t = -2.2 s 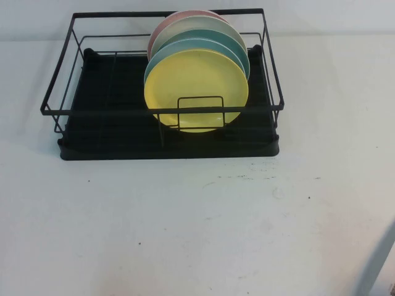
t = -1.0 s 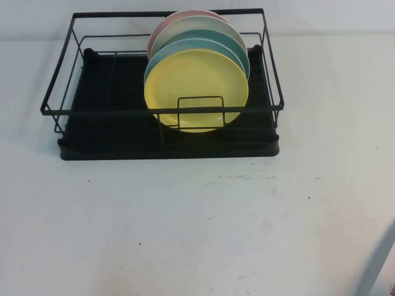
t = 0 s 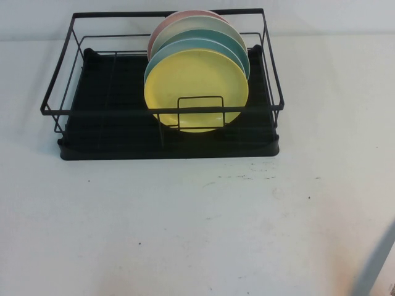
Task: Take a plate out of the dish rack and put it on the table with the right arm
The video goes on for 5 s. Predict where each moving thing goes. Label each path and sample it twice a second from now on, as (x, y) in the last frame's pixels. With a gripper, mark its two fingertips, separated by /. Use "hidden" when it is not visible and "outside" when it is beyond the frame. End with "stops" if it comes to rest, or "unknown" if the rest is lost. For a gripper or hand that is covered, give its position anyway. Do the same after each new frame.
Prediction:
robot's right gripper: outside outside (363, 149)/(363, 149) (246, 124)/(246, 124) (211, 93)/(218, 78) (209, 66)/(218, 46) (214, 68)/(221, 47) (215, 64)/(222, 43) (214, 68)/(221, 47) (209, 59)/(215, 37) (207, 63)/(213, 42)

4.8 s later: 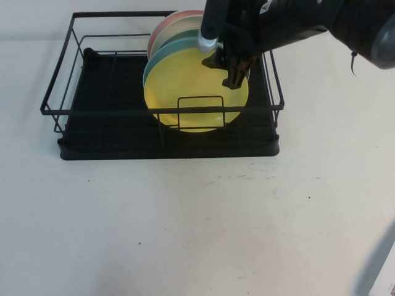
yellow plate: (196, 89) (196, 89) (196, 89) (196, 90) (194, 91) (192, 66) (196, 35) (198, 103) (201, 196) (189, 192) (187, 193)
robot's right gripper: (208, 62)/(213, 40) (206, 70)/(212, 49) (206, 69)/(212, 49) (206, 74)/(211, 56) (206, 67)/(208, 62) (206, 33)/(208, 27) outside (249, 117)/(256, 115) (235, 184)/(241, 185) (221, 189)/(227, 190) (223, 185)/(229, 187)

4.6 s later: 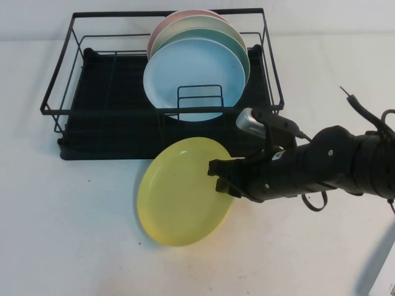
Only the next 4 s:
robot's right gripper: (222, 186)/(227, 188) (223, 185)/(229, 187) (220, 196)/(241, 199) (226, 170)/(249, 167) (307, 195)/(307, 195) (336, 219)/(336, 219) outside outside outside

